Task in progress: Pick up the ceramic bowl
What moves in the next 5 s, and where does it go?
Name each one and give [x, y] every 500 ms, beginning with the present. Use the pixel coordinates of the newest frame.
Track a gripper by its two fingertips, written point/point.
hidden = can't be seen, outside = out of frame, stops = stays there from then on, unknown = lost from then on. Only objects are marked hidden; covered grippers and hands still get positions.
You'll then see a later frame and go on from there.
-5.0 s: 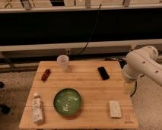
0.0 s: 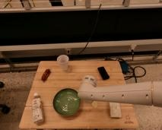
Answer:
robot's right gripper: [94, 107]/[81, 95] [94, 107]/[80, 96] [93, 108]/[79, 97] [93, 106]/[79, 95] [91, 106]/[76, 95] [89, 110]/[73, 100] [86, 113]/[73, 105] [81, 111]/[77, 109] [79, 108]/[78, 107] [79, 106]/[78, 106] [79, 104]/[78, 104]

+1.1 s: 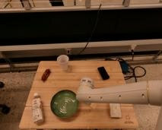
green ceramic bowl: [65, 104] [65, 104] [65, 104] [65, 104] [65, 104] [67, 104] [68, 102] [68, 101] [68, 99] [68, 98] [68, 97]
robot's right gripper: [93, 108]/[79, 97] [92, 105]/[78, 94] [90, 107]/[76, 96] [89, 112]/[73, 102] [85, 113]/[73, 107] [80, 111]/[78, 109] [79, 108]/[78, 107] [79, 106]/[78, 105] [79, 104]/[78, 104] [79, 102]/[78, 102] [79, 100]/[78, 100]

